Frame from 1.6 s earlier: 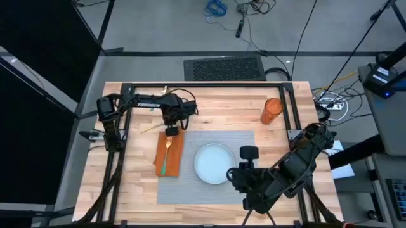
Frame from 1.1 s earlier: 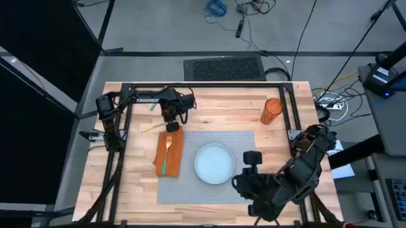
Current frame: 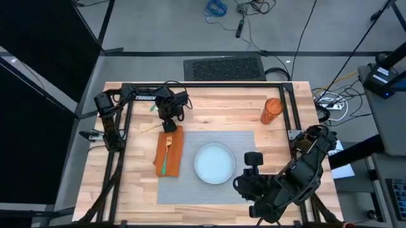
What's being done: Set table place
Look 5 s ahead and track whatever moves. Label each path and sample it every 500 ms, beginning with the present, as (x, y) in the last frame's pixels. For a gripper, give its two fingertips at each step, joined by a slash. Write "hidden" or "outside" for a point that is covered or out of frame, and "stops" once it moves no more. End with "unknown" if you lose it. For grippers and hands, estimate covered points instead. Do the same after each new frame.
gold knife: (159, 125) (158, 125) (157, 124) (157, 124) hidden hidden (180, 122) stops
left gripper: (167, 125)/(166, 117) (167, 124)/(166, 119) (167, 123)/(166, 120) (169, 121)/(169, 118) (174, 120)/(174, 117) (176, 121)/(176, 119) (179, 123)/(179, 120) (182, 124)/(183, 122) (187, 126)/(188, 124) (191, 128)/(192, 126) (193, 128)/(194, 126)
right gripper: (237, 187)/(237, 178) (236, 187)/(237, 178) (236, 187)/(237, 179) (236, 187)/(237, 179) (237, 185)/(238, 176) (242, 171)/(243, 162) (246, 156)/(247, 148) (247, 158)/(248, 150) (243, 161)/(245, 153) (243, 163)/(244, 155) (242, 164)/(244, 157)

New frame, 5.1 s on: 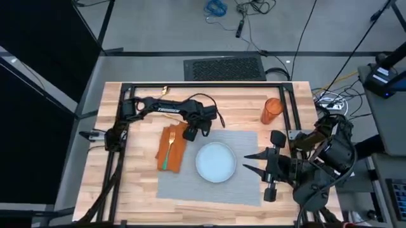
gold knife: (180, 121) (179, 120) (179, 121) (179, 122) hidden hidden (198, 118) stops
left gripper: (193, 128)/(194, 125) (191, 127)/(193, 124) (190, 126)/(191, 123) (190, 127)/(191, 124) (193, 125)/(194, 122) (197, 125)/(198, 122) (194, 122)/(199, 115) (192, 121)/(200, 111) (195, 123)/(202, 113) (196, 124)/(203, 115) (199, 124)/(204, 117)

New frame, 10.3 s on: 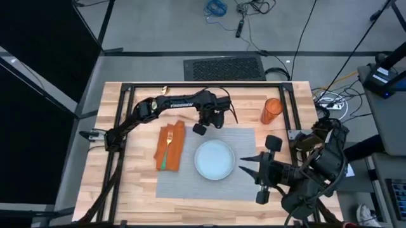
left gripper: (204, 124)/(206, 119) (203, 123)/(206, 117) (201, 124)/(205, 116) (201, 124)/(205, 116) (202, 124)/(206, 116) (190, 115)/(194, 104) (181, 113)/(187, 102) (187, 119)/(193, 109) (197, 121)/(202, 111) (201, 115)/(204, 105) (197, 111)/(197, 101)
right gripper: (239, 167)/(240, 159) (239, 167)/(240, 159) (238, 168)/(240, 160) (238, 168)/(240, 161) (238, 168)/(240, 161) (240, 168)/(242, 161) (237, 167)/(239, 160) (237, 168)/(239, 162) (237, 169)/(239, 163) (233, 169)/(235, 162) (224, 162)/(226, 155)

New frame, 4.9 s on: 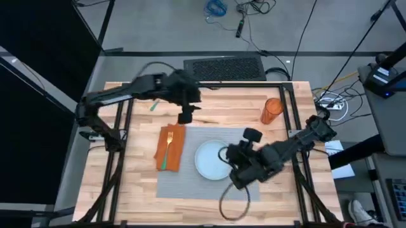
left gripper: (202, 109)/(202, 99) (176, 121)/(176, 111) (155, 122)/(155, 114) (153, 122)/(153, 114) stops
right gripper: (227, 168)/(230, 161) (213, 138)/(211, 131) (215, 118)/(211, 111) (217, 116)/(213, 109) (212, 119)/(208, 111) (208, 122)/(204, 114) (207, 123)/(203, 115) (207, 123)/(204, 114) stops

